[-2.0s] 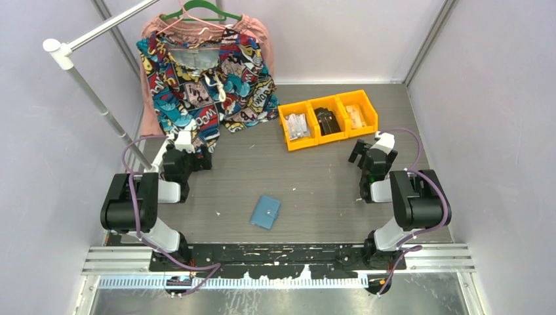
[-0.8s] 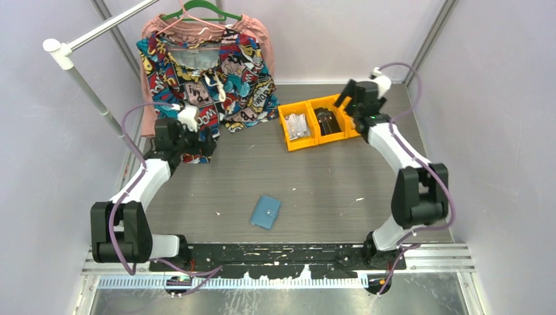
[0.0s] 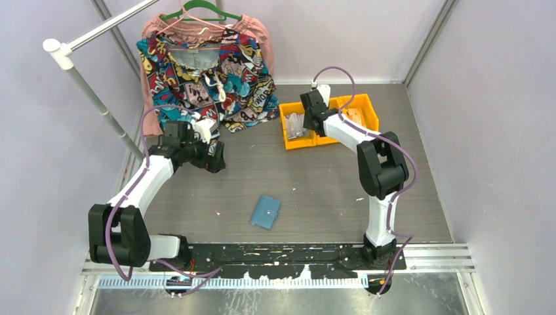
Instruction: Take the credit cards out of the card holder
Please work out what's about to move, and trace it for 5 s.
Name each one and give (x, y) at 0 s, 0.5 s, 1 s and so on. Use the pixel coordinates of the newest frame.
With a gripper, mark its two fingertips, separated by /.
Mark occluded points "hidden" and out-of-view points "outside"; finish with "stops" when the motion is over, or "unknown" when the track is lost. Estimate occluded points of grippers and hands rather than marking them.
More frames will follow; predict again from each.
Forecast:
blue card holder: (266, 211) (266, 211) (266, 211) (266, 212) (267, 213) hidden hidden hidden hidden (262, 188) (242, 169)
yellow three-compartment bin: (329, 122) (307, 138) (297, 143) stops
robot's left gripper: (204, 155)/(225, 165) (205, 157)/(225, 167) (205, 161)/(224, 171) (203, 158)/(222, 168) (204, 159)/(223, 168) (204, 161)/(223, 170) (205, 158)/(224, 168) (207, 159)/(225, 168) (209, 160)/(227, 168) (212, 164)/(230, 163) (225, 164)/(234, 159)
robot's right gripper: (311, 124)/(319, 124) (288, 139)/(294, 139) (268, 150)/(291, 148) (245, 206)/(268, 194) (259, 218)/(283, 209) (251, 212)/(275, 207) (267, 216)/(292, 213) (265, 221)/(290, 216) (266, 218)/(284, 214) (262, 201)/(279, 196) (235, 181)/(253, 174)

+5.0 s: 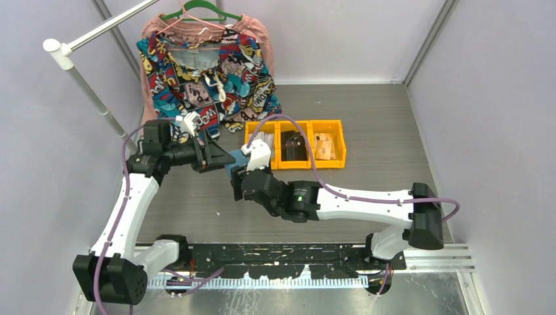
blue card holder: (240, 167) (232, 170) (230, 170) (229, 171) (228, 171) (228, 172) (231, 169) (232, 168) (231, 170) stops
robot's right gripper: (233, 181)/(251, 174) (224, 183)/(247, 174) (231, 171)/(250, 165) (229, 168)/(240, 163) (231, 168)/(233, 167) (236, 164)/(236, 164) (250, 157)/(275, 150) (241, 179)/(257, 177) (235, 175)/(242, 174) (253, 177)/(259, 175) (231, 177)/(239, 174)

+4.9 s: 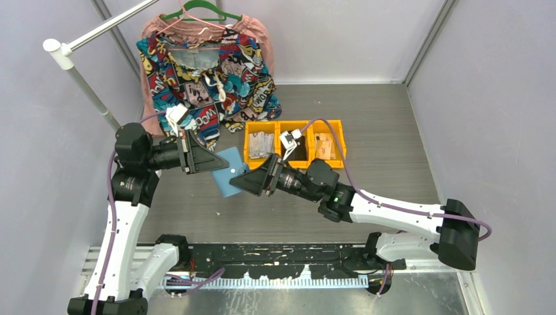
blue card holder: (230, 172) (230, 172) (231, 181) (238, 191) (242, 206) (236, 201) (236, 184) (238, 181) (236, 180) stops
robot's left gripper: (228, 163)/(228, 163) (228, 164)/(228, 164) (228, 167)/(228, 168) (225, 182)/(229, 192) (224, 191)/(225, 198) (225, 193)/(226, 195) (225, 178)/(225, 179) (224, 175)/(224, 175) (224, 176)/(224, 177) stops
robot's right gripper: (231, 179)/(239, 176) (244, 162)/(248, 161) (247, 165)/(247, 165) (239, 176)/(239, 176) (227, 190)/(227, 190) (216, 185)/(216, 185) (246, 190)/(257, 174) (261, 206)/(272, 186) (249, 202)/(258, 182) (242, 203)/(249, 183) (238, 195)/(244, 179)

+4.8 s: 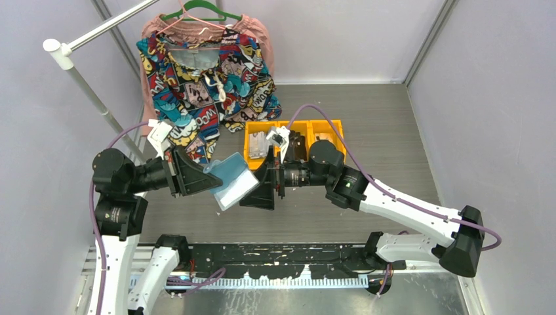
blue card holder: (232, 181) (234, 185) (236, 188) (235, 192) (240, 201) (242, 204) (241, 203) stops
robot's left gripper: (223, 179)/(223, 180) (223, 180)/(223, 180) (223, 182)/(223, 183) (219, 173)/(220, 174) (221, 166)/(225, 170) (225, 180)/(226, 185) (225, 187)/(226, 188) stops
robot's right gripper: (240, 199)/(244, 182) (236, 186)/(243, 173) (232, 177)/(236, 171) (241, 170)/(241, 170) (246, 185)/(246, 185) (243, 187)/(243, 186) (240, 191)/(242, 188) (243, 199)/(243, 198) stops

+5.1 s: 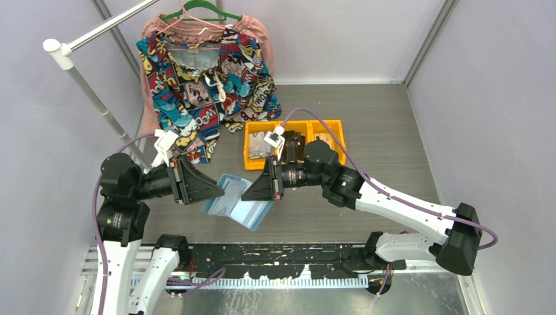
robot's right gripper: (242, 196)/(242, 196) (242, 197)/(243, 196) (242, 196)/(242, 195) (239, 197)/(240, 196) (237, 199)/(237, 198) (237, 202)/(236, 193) (228, 193)/(228, 193) (233, 196)/(233, 195) (234, 197)/(234, 196) (235, 199)/(235, 198) (235, 202)/(235, 201)

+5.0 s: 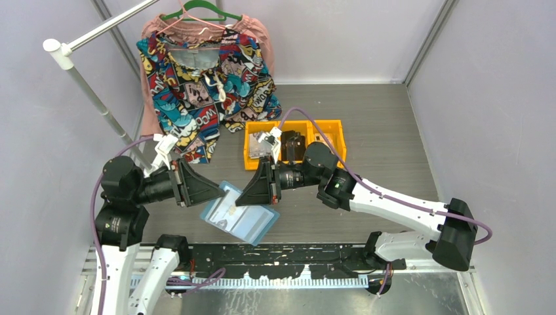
blue card holder: (240, 213) (239, 210) (239, 206) (239, 204) (239, 206) (240, 208) (242, 211) (241, 212) (238, 213) (236, 206) (224, 193)
robot's left gripper: (224, 188)/(224, 190) (224, 193)/(224, 194) (224, 185)/(224, 186) (226, 178)/(225, 178) (226, 172)/(226, 172) (225, 174)/(225, 174) (225, 179)/(223, 181) (225, 186)/(225, 187) (223, 187)/(223, 188) (219, 179)/(220, 180) (213, 174)/(214, 176)
robot's right gripper: (235, 202)/(235, 201) (235, 202)/(235, 201) (235, 198)/(235, 197) (235, 195)/(235, 194) (235, 196)/(235, 195) (238, 198)/(238, 197) (239, 201)/(239, 200) (237, 203)/(236, 202) (234, 204)/(234, 203) (231, 204)/(230, 195) (224, 190)/(225, 181)

